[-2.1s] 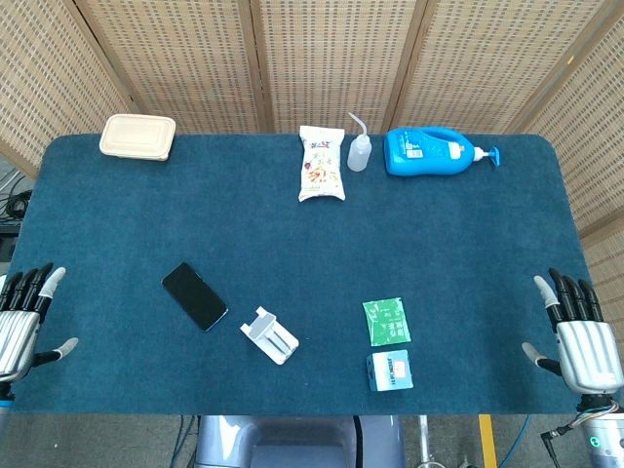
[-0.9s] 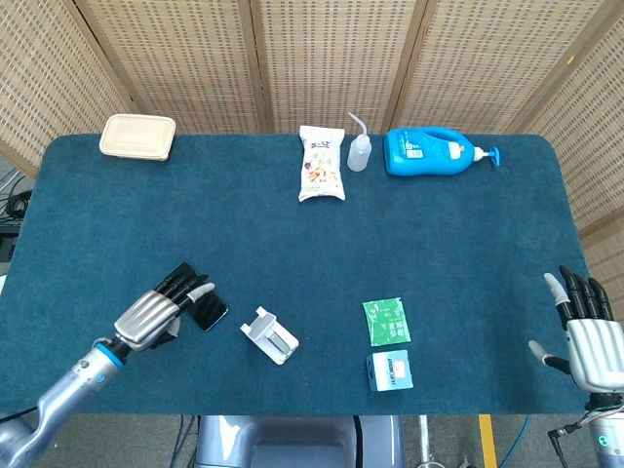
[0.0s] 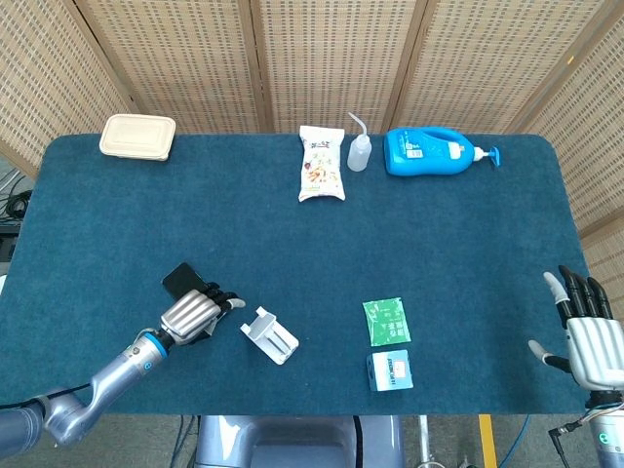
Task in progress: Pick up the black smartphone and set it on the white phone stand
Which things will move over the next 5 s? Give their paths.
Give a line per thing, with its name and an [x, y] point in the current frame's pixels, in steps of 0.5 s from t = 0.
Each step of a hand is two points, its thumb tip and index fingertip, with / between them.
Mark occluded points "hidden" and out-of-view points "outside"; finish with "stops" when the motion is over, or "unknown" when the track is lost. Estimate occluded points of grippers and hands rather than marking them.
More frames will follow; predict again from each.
black smartphone: [195, 296] [195, 296] [185, 297] [173, 297] [173, 297] [173, 297] [173, 298] [179, 304] [190, 316] [193, 320] [193, 321]
left robot hand: [215, 321]/[245, 304] [220, 324]/[248, 311] [200, 332]/[228, 320] [166, 334]/[195, 321] [132, 302]/[163, 276] [135, 276]/[156, 243] [149, 280]/[170, 249] [172, 291]/[195, 260] [203, 310]/[231, 279] [224, 334]/[241, 290] [210, 344]/[219, 282]

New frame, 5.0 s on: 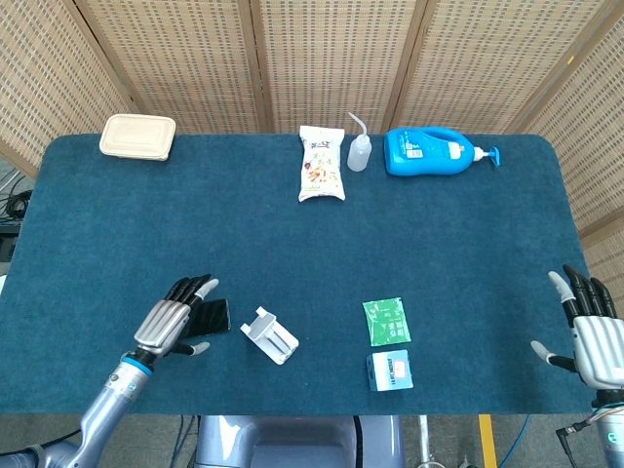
black smartphone: [193, 321] [193, 321] [193, 321] [193, 321] [194, 321] [196, 320] [200, 313] [204, 301] [230, 300] [252, 312] [263, 322]
left robot hand: [209, 344]/[217, 281] [199, 340]/[198, 279] [207, 337]/[206, 278] [211, 337]/[210, 283] [213, 337]/[211, 292] [215, 337]/[212, 297] [219, 329]/[217, 290] [223, 317]/[222, 277] [242, 321]/[254, 279] [253, 334]/[275, 294] [258, 344]/[285, 306]
right robot hand: [532, 342]/[550, 272] [533, 341]/[551, 272] [533, 341]/[551, 272] [533, 342]/[551, 272] [533, 342]/[550, 273] [533, 342]/[550, 272] [531, 342]/[548, 272] [530, 341]/[546, 271] [535, 335]/[551, 267] [539, 330]/[557, 263] [542, 329]/[561, 263]

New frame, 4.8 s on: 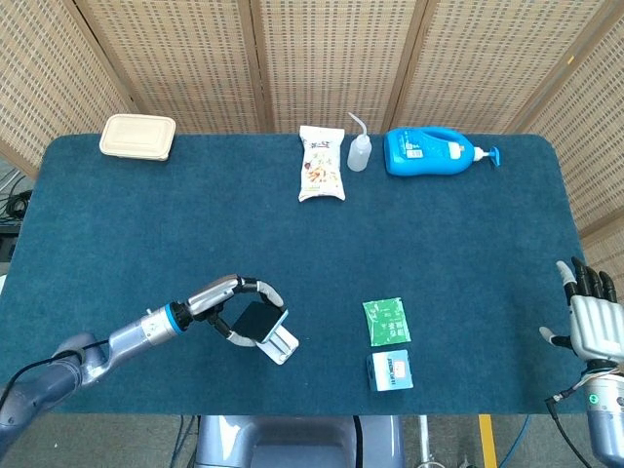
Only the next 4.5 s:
left robot hand: [254, 343]/[282, 305] [264, 344]/[291, 308] [267, 347]/[291, 309] [264, 349]/[286, 309] [262, 350]/[282, 311] [263, 348]/[283, 309] [262, 350]/[283, 307] [262, 351]/[284, 288] [256, 348]/[271, 277] [238, 343]/[246, 268]

